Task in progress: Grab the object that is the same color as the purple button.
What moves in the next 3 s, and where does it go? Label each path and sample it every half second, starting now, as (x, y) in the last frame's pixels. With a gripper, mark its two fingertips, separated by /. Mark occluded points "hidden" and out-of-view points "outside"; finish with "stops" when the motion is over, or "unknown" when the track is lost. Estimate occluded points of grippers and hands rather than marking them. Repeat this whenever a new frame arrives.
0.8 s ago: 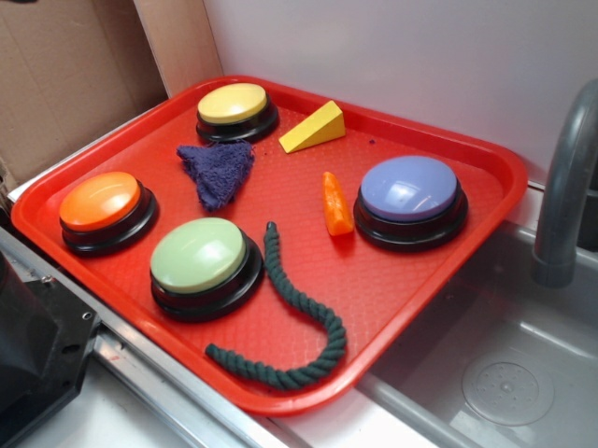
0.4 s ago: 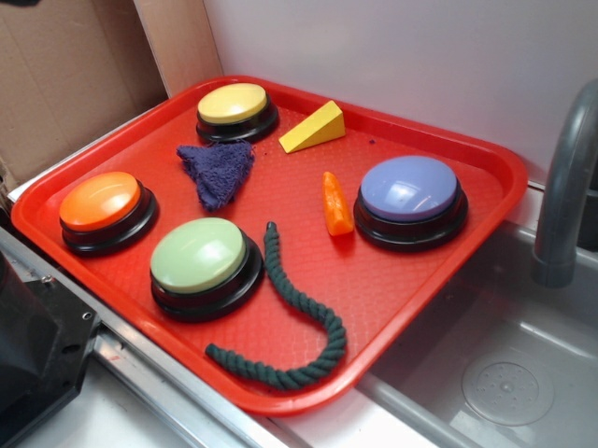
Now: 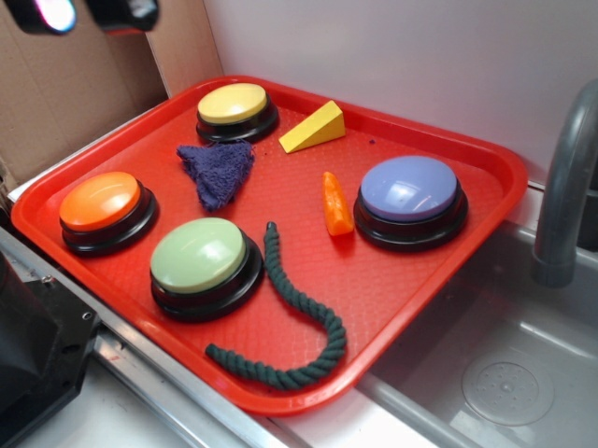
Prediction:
dark purple cloth: (216, 172) (216, 172) (216, 172) (216, 172) (213, 155) (209, 133) (206, 120)
robot's right gripper: (61, 19)/(128, 14) (156, 102)/(229, 83) (196, 150)/(260, 131) (191, 165)/(252, 149) (197, 167)/(244, 151) (200, 146)/(238, 136) (210, 67)/(248, 63)

